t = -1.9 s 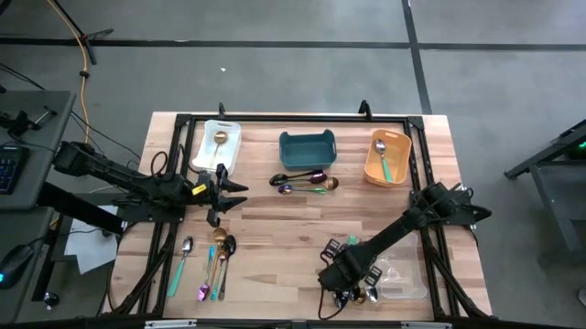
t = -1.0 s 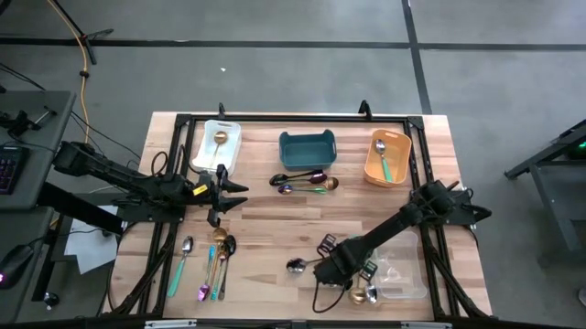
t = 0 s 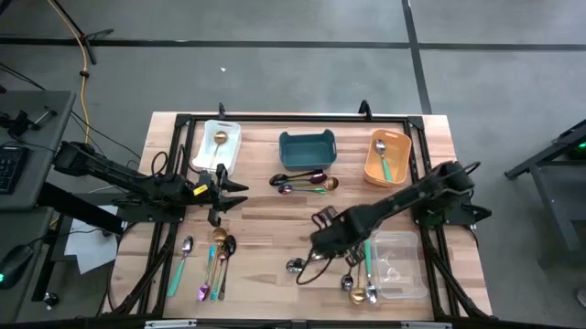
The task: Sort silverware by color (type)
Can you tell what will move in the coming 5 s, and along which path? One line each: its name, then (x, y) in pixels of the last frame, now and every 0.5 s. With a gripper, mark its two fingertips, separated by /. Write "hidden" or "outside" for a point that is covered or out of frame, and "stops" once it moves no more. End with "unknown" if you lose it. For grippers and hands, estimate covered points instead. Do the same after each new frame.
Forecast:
silver spoon with teal handle: hidden (339, 225) (339, 215) (338, 197) (361, 178) (385, 159) stops
robot's left gripper: (249, 189)/(248, 198) (249, 189)/(248, 197) (248, 188)/(247, 197) (247, 181)/(247, 190) (247, 170)/(248, 179) stops
robot's right gripper: (336, 240)/(334, 238) (337, 221)/(336, 218) (336, 212)/(336, 209) (336, 198)/(336, 195) (349, 163)/(350, 161) (383, 140)/(385, 139) (389, 156)/(391, 156) (386, 164)/(393, 161) (357, 161)/(364, 155) (320, 188)/(321, 178) (319, 191)/(320, 181)

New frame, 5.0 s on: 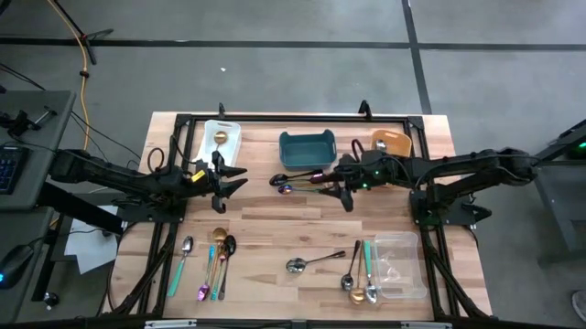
glossy black spoon: (315, 261) (315, 261) (315, 261) (315, 261) (315, 261) (315, 261) (315, 261) (315, 261) (316, 247) (323, 208) (326, 174)
robot's left gripper: (247, 171)/(248, 179) (247, 171)/(248, 179) (248, 171)/(248, 180) (256, 178)/(258, 187) (262, 214)/(261, 225) (268, 202)/(268, 214) (265, 204)/(265, 216) (265, 202)/(265, 214) (261, 186)/(264, 197) (261, 180)/(265, 191) (266, 156)/(268, 166)
robot's right gripper: (319, 191)/(320, 181) (319, 189)/(320, 179) (315, 188)/(317, 177) (306, 206)/(307, 195) (311, 234)/(309, 223) (322, 267)/(320, 254) (318, 267)/(316, 255) (320, 262)/(320, 261) (316, 247)/(316, 247) (324, 209)/(324, 209) (321, 169)/(321, 169)

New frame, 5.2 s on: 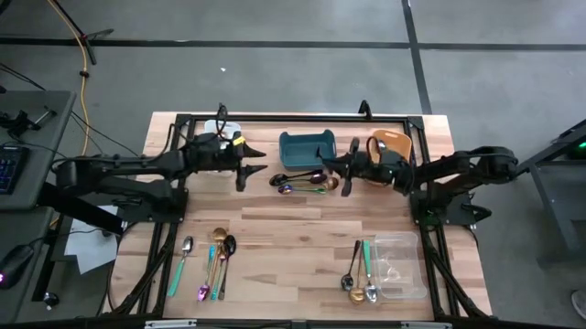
glossy black spoon: (325, 163) (320, 149) (321, 129) (314, 129) (304, 141) (306, 150) stops
robot's left gripper: (266, 156)/(268, 166) (259, 141)/(261, 153) (240, 104)/(247, 114) (237, 102)/(245, 111) (241, 112)/(248, 121) (252, 134)/(254, 143) (257, 147)/(258, 156) stops
robot's right gripper: (322, 161)/(322, 161) (318, 147)/(318, 147) (319, 128)/(319, 128) (309, 131)/(309, 131) (309, 144)/(309, 144) (308, 152)/(309, 149) (301, 171)/(302, 165) (297, 199)/(297, 192) (293, 192)/(293, 187) stops

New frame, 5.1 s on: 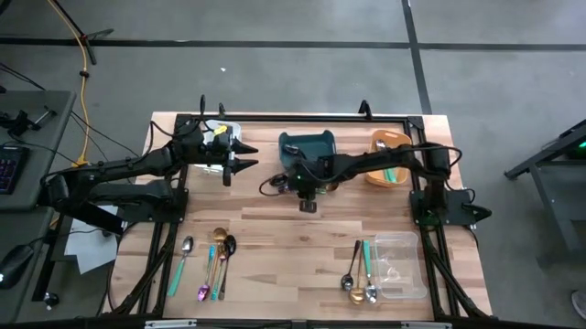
iridescent rainbow spoon: (301, 189) (301, 189) (301, 190) (301, 195) (301, 201) (301, 204) (301, 207) (306, 198) (312, 186) (310, 177) (309, 177)
robot's left gripper: (258, 151)/(259, 161) (258, 152)/(259, 162) (258, 152)/(259, 162) (258, 152)/(259, 162) (258, 152)/(259, 162) (258, 152)/(259, 162) (258, 152)/(259, 162) (258, 152)/(259, 162) (259, 151)/(259, 162) (256, 168)/(254, 177) (258, 173)/(256, 182)
robot's right gripper: (298, 194)/(298, 189) (294, 186)/(296, 182) (298, 184)/(301, 181) (296, 189)/(299, 185) (295, 201)/(298, 197) (293, 210)/(294, 205) (295, 209)/(297, 204) (300, 200)/(300, 200) (312, 188)/(312, 188) (307, 176)/(307, 176) (306, 177)/(306, 177)

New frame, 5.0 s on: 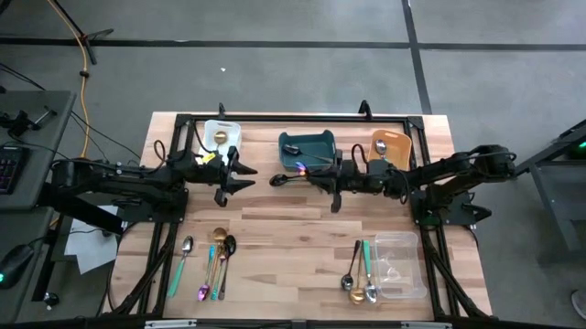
iridescent rainbow spoon: (309, 177) (333, 219) (365, 247) (390, 262) (388, 267) stops
robot's left gripper: (258, 173)/(256, 182) (259, 176)/(257, 183) (260, 190)/(257, 197) (260, 191)/(257, 198) (260, 191)/(257, 199) (260, 191)/(257, 199) (260, 191)/(257, 199) (260, 191)/(257, 200) (260, 190)/(258, 200) (259, 198)/(257, 207) (253, 217)/(252, 226)
robot's right gripper: (306, 177)/(306, 177) (323, 217)/(323, 217) (374, 259)/(374, 259) (399, 257)/(399, 257) (399, 260)/(400, 259) (394, 263)/(398, 260) (338, 249)/(341, 244) (296, 213)/(296, 209) (277, 218)/(276, 213) (277, 221)/(275, 215) (284, 218)/(283, 212)

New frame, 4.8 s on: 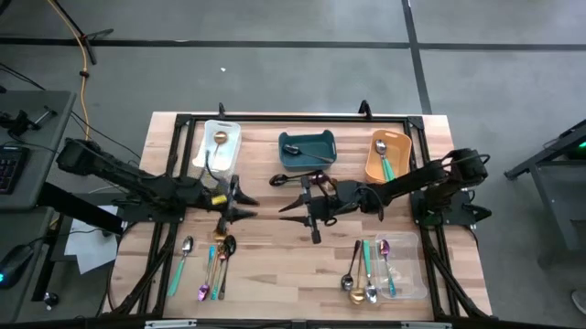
silver spoon with teal handle: (180, 266) (180, 266) (180, 266) (180, 266) (180, 266) (180, 266) (180, 266) (180, 266) (180, 266) (183, 263) (191, 261)
robot's left gripper: (260, 206)/(258, 215) (223, 233)/(225, 241) (176, 257)/(176, 258) (179, 268)/(179, 268) (173, 270)/(173, 270) (173, 271)/(173, 271) (176, 270)/(176, 270) (173, 267)/(173, 267) (175, 268)/(175, 268) (178, 267)/(178, 267) (184, 265)/(184, 265)

